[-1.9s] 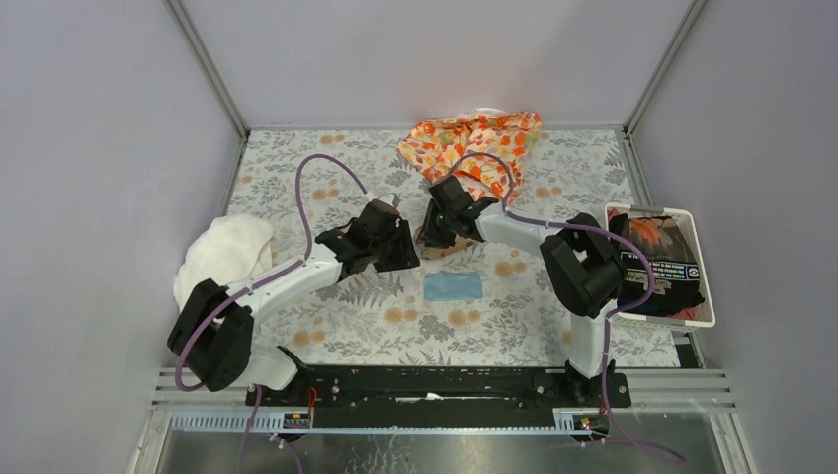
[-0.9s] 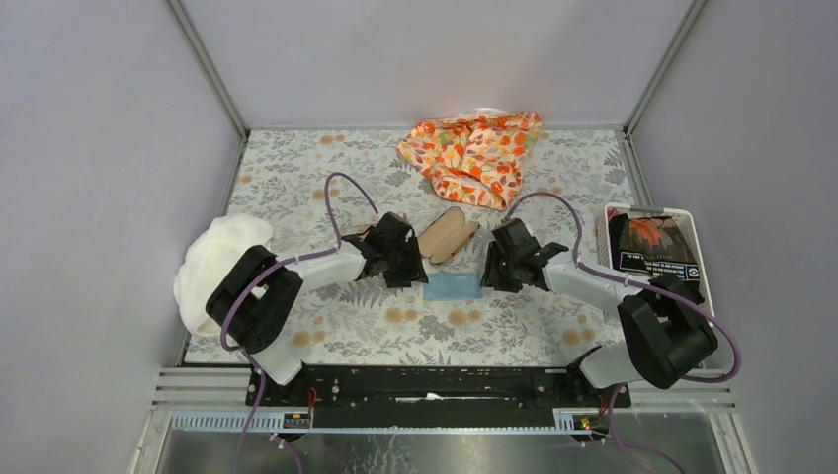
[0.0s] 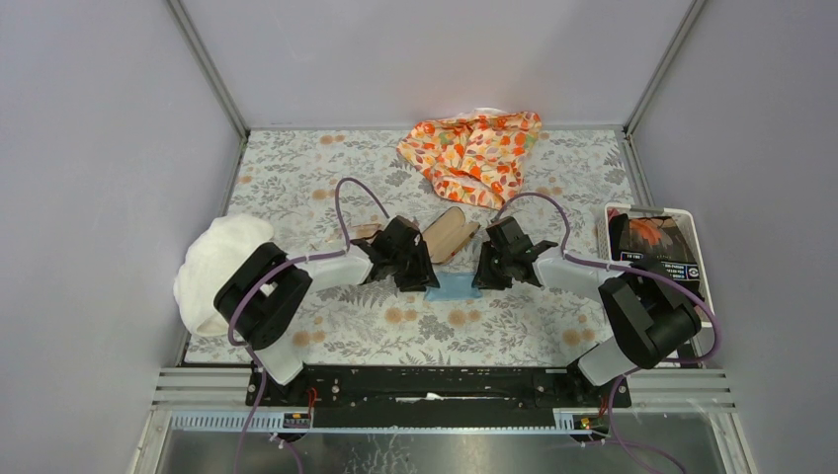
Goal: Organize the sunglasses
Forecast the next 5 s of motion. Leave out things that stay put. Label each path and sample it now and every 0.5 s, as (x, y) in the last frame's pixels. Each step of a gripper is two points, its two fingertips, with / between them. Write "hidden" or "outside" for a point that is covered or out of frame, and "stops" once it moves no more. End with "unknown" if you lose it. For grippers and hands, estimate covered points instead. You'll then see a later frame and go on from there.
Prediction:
tan glasses case: (448, 234) (448, 234) (448, 234) (449, 234) (450, 233) (450, 233) (450, 233) (461, 240) stops
blue cleaning cloth: (453, 285) (453, 285) (453, 285) (455, 276) (453, 251) (454, 244) (456, 244) (461, 250) (462, 254) stops
robot's left gripper: (426, 288)/(438, 285) (425, 288)/(437, 286) (432, 289)/(432, 289) (432, 288)/(432, 288) (441, 251)/(441, 251) stops
robot's right gripper: (473, 285)/(478, 285) (474, 285)/(477, 285) (475, 285)/(475, 285) (475, 278)/(475, 278) (467, 232)/(467, 232) (463, 224)/(463, 224) (467, 226)/(467, 226) (477, 253)/(477, 253) (483, 257)/(483, 257) (488, 250)/(488, 250) (490, 258)/(490, 258)

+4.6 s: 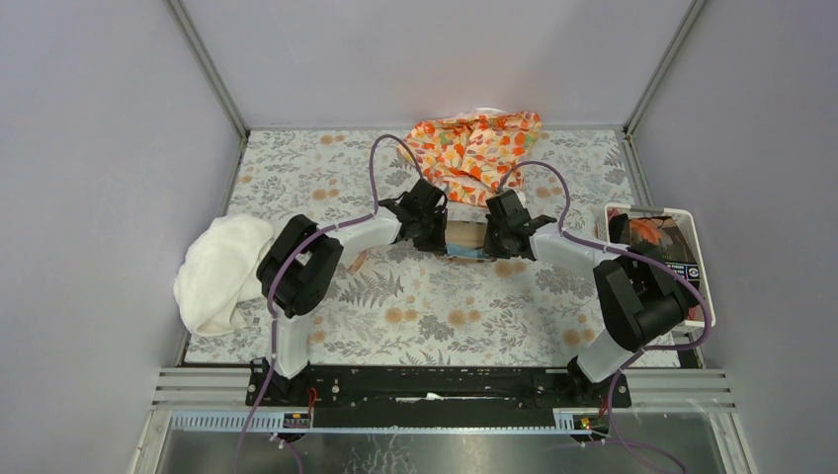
translucent orange sunglasses: (364, 246) (364, 246) (364, 246) (364, 246) (364, 246) (364, 246) (364, 246) (364, 246) (364, 246) (398, 279) (420, 297)
robot's left gripper: (444, 251)/(444, 251) (444, 253)/(444, 253) (443, 253)/(443, 253) (442, 254)/(442, 254) (438, 256)/(445, 257) (435, 244)/(447, 244) (410, 230)/(422, 229) (308, 248)/(318, 240) (326, 264)/(336, 255) (368, 283)/(368, 283) (381, 292)/(393, 287)
robot's right gripper: (488, 252)/(488, 252) (490, 258)/(490, 258) (492, 255)/(492, 255) (490, 254)/(490, 254) (489, 257)/(491, 257) (487, 249)/(493, 249) (487, 231)/(498, 232) (486, 239)/(501, 240) (482, 244)/(498, 245) (482, 249)/(499, 249) (457, 272)/(474, 270)

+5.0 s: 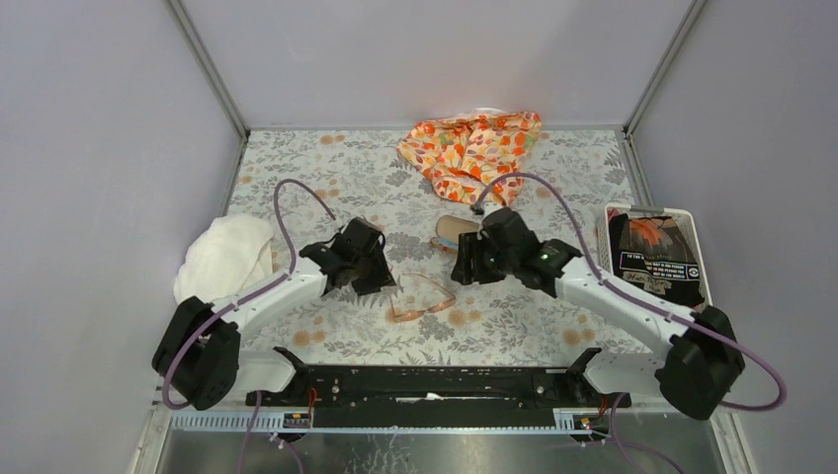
translucent orange sunglasses: (422, 299) (421, 295) (419, 292) (420, 296) (415, 302) (420, 305) (423, 298) (423, 298) (423, 302) (422, 310) (426, 318)
robot's left gripper: (381, 288)/(393, 283) (380, 285)/(394, 282) (389, 291)/(396, 290) (393, 293)/(399, 292) (395, 293)/(401, 292) (400, 291)/(409, 290) (404, 274)/(415, 273) (407, 267)/(413, 266) (402, 266)/(405, 266) (428, 293)/(431, 293) (426, 298)/(429, 298)
robot's right gripper: (452, 276)/(470, 273) (439, 283)/(456, 276) (438, 282)/(439, 282) (437, 291)/(437, 291) (430, 305)/(430, 305) (439, 306)/(439, 306) (443, 301)/(443, 301) (442, 302)/(442, 302) (441, 305)/(441, 305) (440, 310)/(440, 310) (436, 306)/(444, 300)

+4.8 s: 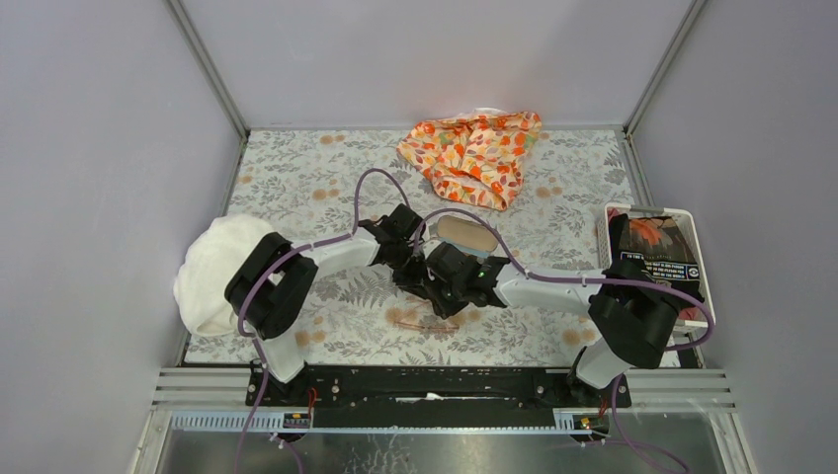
robot's left gripper: (428, 297)/(431, 297) (423, 298)/(426, 298) (421, 298)/(424, 298) (416, 308)/(419, 308) (407, 303)/(410, 303) (400, 279)/(403, 279) (410, 273)/(420, 274) (435, 291)/(451, 296) (431, 290)/(438, 293) (427, 287)/(431, 289) (417, 279)/(424, 282)
robot's right gripper: (436, 311)/(442, 307) (437, 299)/(448, 293) (438, 347)/(448, 342) (445, 319)/(454, 314) (447, 309)/(458, 304) (446, 299)/(462, 297) (448, 290)/(463, 293) (500, 261)/(515, 269) (499, 266)/(514, 274) stops

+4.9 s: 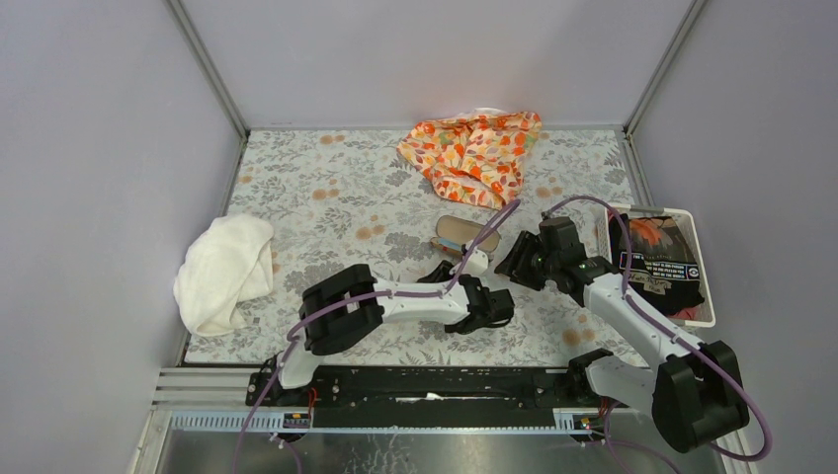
translucent orange sunglasses: hidden (429, 291) (430, 293) (445, 293) (452, 290) (452, 288) (450, 288) hidden (445, 285) hidden hidden
robot's left gripper: (418, 279)/(425, 283) (403, 281)/(414, 286) (414, 278)/(425, 285) (432, 278)/(443, 287) (431, 258)/(445, 265) (392, 229)/(408, 229) (382, 234)/(399, 233) (379, 239)/(396, 237) (381, 241)/(398, 240) stops
robot's right gripper: (496, 270)/(510, 277) (494, 270)/(508, 277) (494, 271)/(507, 278) (493, 271)/(506, 278) (488, 281)/(503, 282) (463, 296)/(483, 289) (448, 300)/(466, 295) (458, 299)/(477, 295) (450, 298)/(470, 294) (443, 304)/(462, 296) (454, 299)/(469, 292)

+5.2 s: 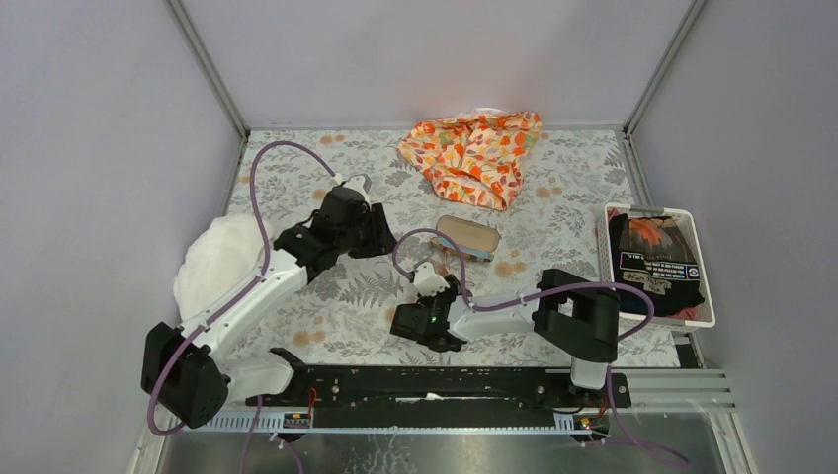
robot's left gripper: (379, 246)/(396, 244) (382, 248)/(398, 246) (362, 248)/(380, 243) (355, 266)/(372, 260) (354, 304)/(371, 298) (382, 321)/(396, 317) (396, 317)/(409, 313) (401, 313)/(413, 309) stops
robot's right gripper: (456, 298)/(469, 291) (465, 291)/(465, 291) (455, 299)/(455, 299) (440, 315)/(441, 314) (429, 311)/(438, 309) (445, 269)/(454, 267) (443, 275)/(447, 274) (434, 289)/(437, 288) (431, 297)/(433, 296) (431, 300)/(433, 299) (435, 297)/(442, 295)

